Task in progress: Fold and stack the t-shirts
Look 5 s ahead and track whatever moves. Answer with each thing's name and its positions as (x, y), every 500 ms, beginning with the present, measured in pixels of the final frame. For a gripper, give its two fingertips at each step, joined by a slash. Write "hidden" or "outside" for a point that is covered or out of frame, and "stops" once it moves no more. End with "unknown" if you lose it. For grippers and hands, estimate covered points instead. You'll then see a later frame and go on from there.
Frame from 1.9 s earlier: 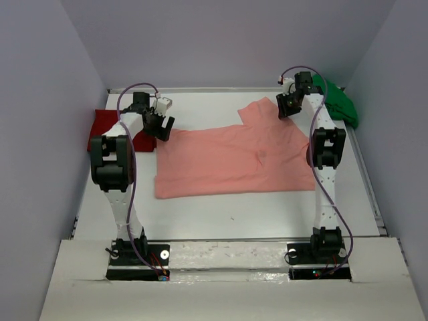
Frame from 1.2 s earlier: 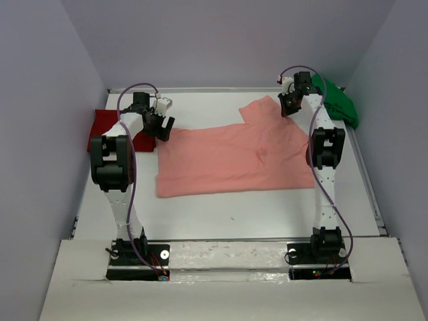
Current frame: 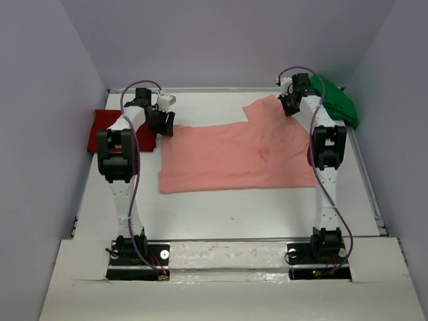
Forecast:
robot's left gripper: (164, 131)/(173, 135) (166, 130)/(171, 132) (165, 123)/(170, 125) (160, 116)/(167, 118) (165, 119)/(169, 120) (168, 119)/(170, 120) (171, 120)/(171, 120) (169, 117)/(169, 117) (168, 117)/(168, 117) (167, 115)/(170, 116) (168, 120)/(173, 122)

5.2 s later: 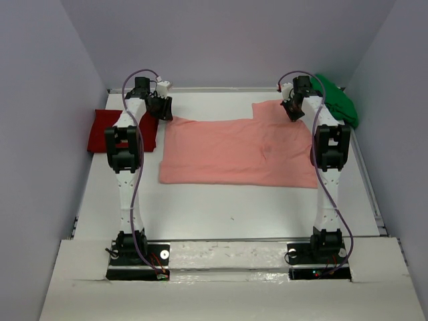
pink t-shirt: (244, 148) (244, 148) (244, 148) (244, 148) (244, 148) (245, 149) (245, 150) (245, 152) (245, 156) stops
robot's left gripper: (167, 117)/(174, 119) (175, 119)/(182, 121) (175, 118)/(178, 120) (177, 119)/(177, 119) (176, 120)/(176, 120) (173, 111)/(173, 111) (172, 117)/(172, 117) (170, 122)/(170, 122) (169, 129)/(169, 129) (167, 127)/(167, 127) (166, 126)/(166, 126)
robot's right gripper: (293, 120)/(293, 120) (293, 120)/(293, 120) (293, 120)/(293, 120) (293, 120)/(293, 120) (295, 118)/(295, 118) (298, 113)/(298, 113) (301, 115)/(301, 115) (303, 117)/(303, 117) (305, 125)/(305, 125) (306, 131)/(306, 131) (307, 134)/(307, 134)

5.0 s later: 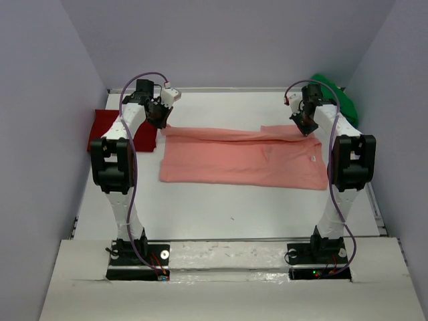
robot's left gripper: (165, 126)/(165, 126) (164, 126)/(164, 126) (164, 133)/(164, 133) (164, 138)/(164, 138) (164, 142)/(164, 142) (166, 142)/(166, 142) (167, 144)/(167, 144) (162, 151)/(166, 154) (145, 135)/(162, 148) (131, 136)/(151, 145) (129, 141)/(150, 149)
robot's right gripper: (307, 134)/(307, 134) (307, 136)/(307, 136) (307, 143)/(307, 143) (307, 145)/(307, 145) (306, 149)/(306, 149) (305, 154)/(305, 154) (301, 160)/(309, 154) (305, 155)/(320, 144) (306, 145)/(324, 134) (289, 118)/(300, 113) (282, 131)/(292, 128)

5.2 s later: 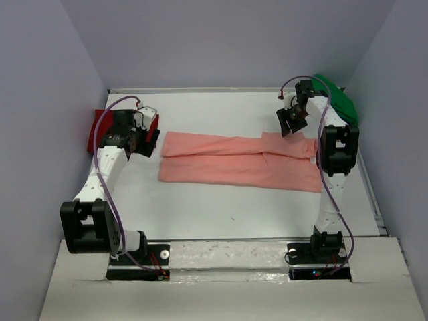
robot's right gripper: (282, 136)/(291, 132) (280, 137)/(288, 133) (283, 135)/(284, 135) (283, 135)/(283, 135) (283, 134)/(283, 134) (289, 154)/(289, 154) (287, 163)/(287, 163) (283, 170)/(283, 170) (276, 178)/(287, 171) (272, 169)/(283, 162) (270, 171)/(280, 165)

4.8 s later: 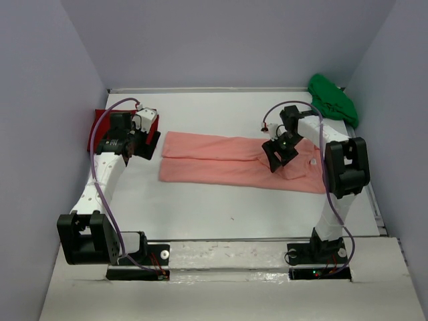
robot's left gripper: (130, 141)/(151, 150) (130, 141)/(151, 150) (130, 141)/(151, 150) (131, 142)/(152, 151) (131, 142)/(152, 151) (132, 142)/(152, 151) (157, 142)/(169, 150) (179, 145)/(179, 145) (185, 147)/(185, 147) (182, 144)/(182, 144) (182, 144)/(182, 144)
robot's right gripper: (270, 172)/(280, 166) (271, 170)/(282, 164) (271, 173)/(281, 167) (266, 178)/(274, 174) (267, 188)/(274, 185) (269, 183)/(277, 178) (302, 161)/(302, 161) (310, 169)/(310, 169) (306, 175)/(306, 175) stops

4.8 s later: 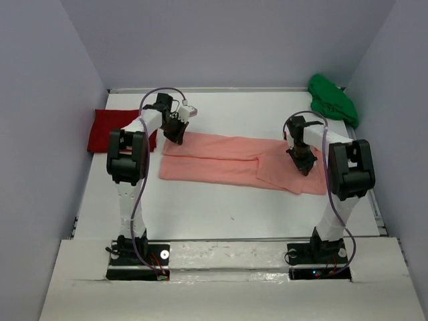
pink t-shirt: (245, 162) (239, 161) (232, 159) (227, 158) (225, 158) (225, 159) (224, 159) (224, 158) (224, 158) (224, 157) (222, 151)
robot's left gripper: (183, 144)/(183, 144) (176, 150)/(176, 150) (170, 172)/(170, 172) (174, 182)/(174, 182) (178, 188)/(178, 188) (178, 181)/(178, 181) (160, 139)/(160, 139) (157, 147)/(158, 147) (158, 148)/(158, 148) (153, 153)/(153, 153) (148, 158)/(148, 158)
robot's right gripper: (306, 174)/(306, 174) (300, 162)/(300, 162) (288, 138)/(288, 138) (280, 128)/(280, 128) (266, 107)/(266, 107) (269, 105)/(269, 105) (280, 97)/(280, 97) (274, 114)/(274, 114) (272, 135)/(272, 135) (266, 130)/(266, 130) (260, 119)/(260, 119)

